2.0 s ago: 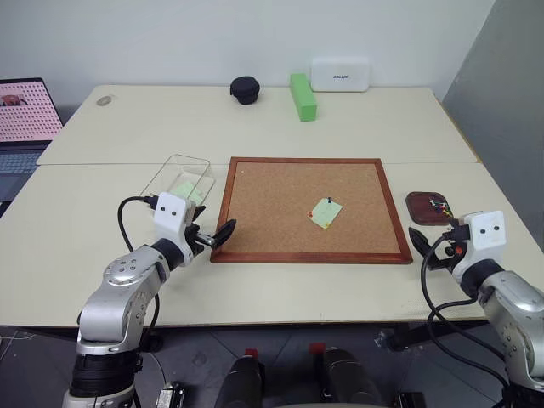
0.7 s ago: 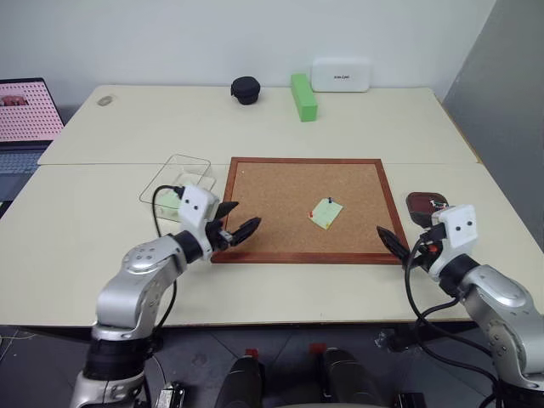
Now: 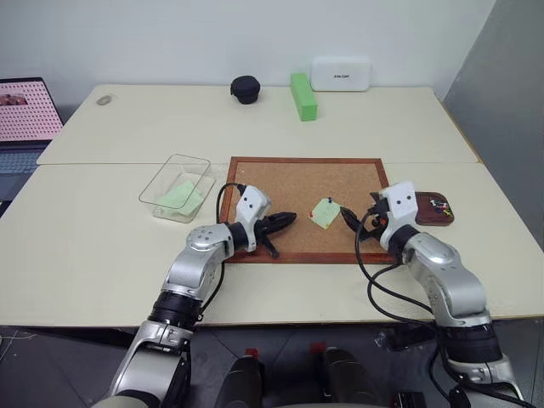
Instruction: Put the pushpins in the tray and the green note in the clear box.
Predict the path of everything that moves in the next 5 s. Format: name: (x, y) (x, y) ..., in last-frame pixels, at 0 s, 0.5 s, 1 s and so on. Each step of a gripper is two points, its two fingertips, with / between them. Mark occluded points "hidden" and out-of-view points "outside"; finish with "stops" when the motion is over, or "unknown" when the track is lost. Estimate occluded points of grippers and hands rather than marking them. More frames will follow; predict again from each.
right gripper: (340, 207)/(371, 193) (327, 197)/(354, 187) (319, 202)/(338, 196) (320, 199)/(333, 195) (324, 197)/(328, 196) (325, 193)/(328, 191) (343, 188)/(346, 187) (411, 186)/(415, 185) (427, 198)/(433, 196) (421, 199)/(441, 197) (399, 204)/(429, 199)

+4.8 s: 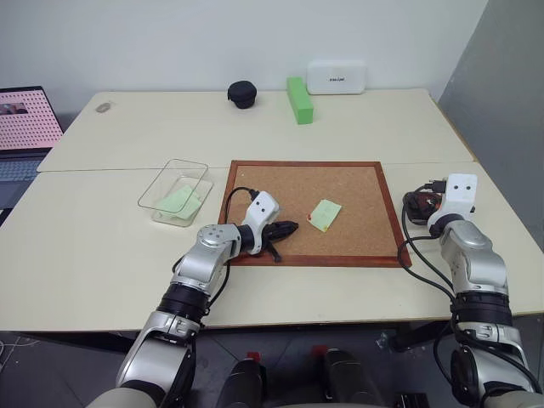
yellow pushpin: (326, 229) (326, 229) (326, 229) (326, 229) hidden hidden hidden hidden hidden hidden (428, 201)
right gripper: (416, 200)/(448, 197) (373, 211)/(400, 202) (331, 223)/(352, 207) (315, 226)/(329, 213) (318, 224)/(323, 219) (342, 217)/(345, 215) (381, 207)/(385, 205) (421, 197)/(424, 196) (417, 203)/(435, 197) (386, 206)/(414, 193) (329, 209)/(354, 193)

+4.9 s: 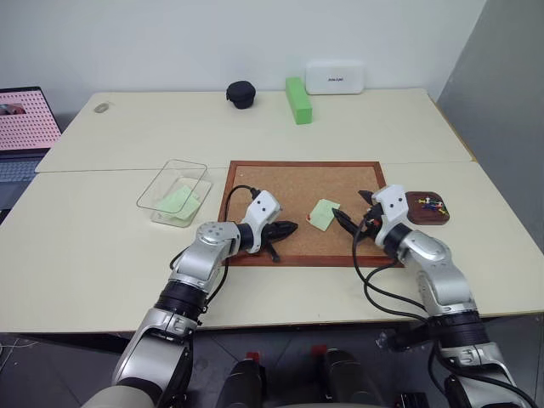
green note: (323, 215) (323, 215) (323, 215) (331, 209) (344, 199) (350, 184) (349, 179) (346, 173) (341, 172) (336, 170) (328, 167)
left gripper: (297, 224)/(298, 226) (296, 224)/(297, 226) (295, 224)/(296, 226) (296, 225)/(296, 227) (296, 227)/(297, 229) (304, 212)/(311, 220) (312, 187)/(330, 205) (322, 170)/(346, 192) (325, 165)/(344, 180) (329, 160)/(341, 169) (327, 164)/(332, 167)
right gripper: (332, 208)/(359, 191) (318, 211)/(335, 199) (304, 214)/(312, 207) (310, 206)/(313, 203) (323, 193)/(326, 190) (334, 172)/(337, 170) (341, 161)/(343, 158) (344, 150)/(346, 148) (341, 149)/(344, 146) stops

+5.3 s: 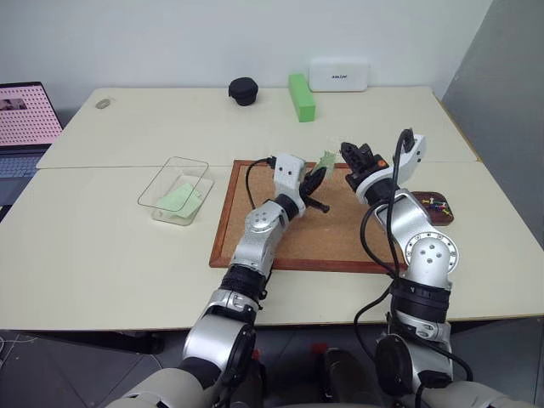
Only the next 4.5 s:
green note: (324, 166) (328, 178) (348, 212) (349, 217) (349, 218) (349, 218) (318, 184) (280, 160) hidden (176, 197)
red pushpin: (340, 151) hidden hidden hidden hidden hidden hidden hidden hidden (430, 208)
left gripper: (323, 167)/(326, 167) (327, 178)/(330, 179) (347, 212)/(348, 215) (348, 217)/(350, 218) (348, 218)/(350, 220) (348, 218)/(350, 220) (316, 183)/(319, 184) (257, 159)/(266, 159) (204, 161)/(229, 158) (189, 158)/(230, 159)
right gripper: (341, 149)/(343, 143) (383, 161)/(386, 156) (424, 194)/(427, 192) (423, 203)/(427, 201) (414, 202)/(439, 197) (412, 201)/(448, 197) (393, 192)/(427, 184) (349, 192)/(379, 177) (321, 202)/(346, 178) (307, 208)/(332, 181)

